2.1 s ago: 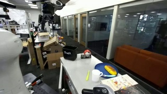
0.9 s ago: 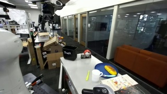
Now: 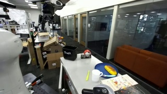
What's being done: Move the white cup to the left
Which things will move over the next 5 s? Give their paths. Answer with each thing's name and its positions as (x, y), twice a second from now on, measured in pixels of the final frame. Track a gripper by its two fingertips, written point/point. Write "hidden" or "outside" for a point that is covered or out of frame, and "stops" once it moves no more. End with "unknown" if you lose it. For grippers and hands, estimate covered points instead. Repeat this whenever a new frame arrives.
gripper: (54, 30)/(44, 30) (61, 34)/(53, 34) (68, 42)/(61, 40) (75, 47)/(69, 45) (83, 50)/(77, 47) (85, 52)/(79, 49) (85, 52)/(79, 49) (87, 54)/(81, 51) (92, 62)/(86, 58) (94, 66)/(88, 62) (94, 68)/(88, 64)

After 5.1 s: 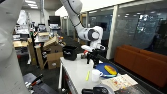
white cup: (97, 75) (97, 75) (97, 75) (96, 76) (96, 76) (96, 76) (95, 76) (98, 73) (99, 63) (93, 56) (87, 51)
gripper: (94, 68)/(88, 64) (95, 70)/(89, 66) (96, 72)/(90, 68) (96, 73)/(89, 69) (95, 75)/(89, 71) (93, 75)/(90, 73) (92, 74)/(92, 74) (95, 73)/(95, 73) (97, 62)/(97, 61) (89, 54)/(89, 54) (84, 50)/(83, 50)

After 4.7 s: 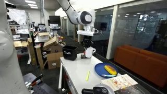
white cup: (89, 52) (84, 51) (79, 52) (76, 56) (75, 59) (75, 61) (76, 62) (76, 63) stops
gripper: (86, 51)/(86, 51) (81, 50)/(81, 50) (76, 51)/(76, 51) (73, 55)/(73, 55) (72, 58)/(72, 58) (72, 61)/(72, 61) (73, 62)/(73, 62) (73, 62)/(73, 62) (73, 63)/(73, 63) (75, 63)/(73, 64) (80, 57)/(74, 58)

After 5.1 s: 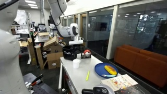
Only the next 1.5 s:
gripper: (82, 56)/(75, 57) (84, 50)/(76, 51) (86, 53)/(79, 52) (89, 57)/(84, 53)

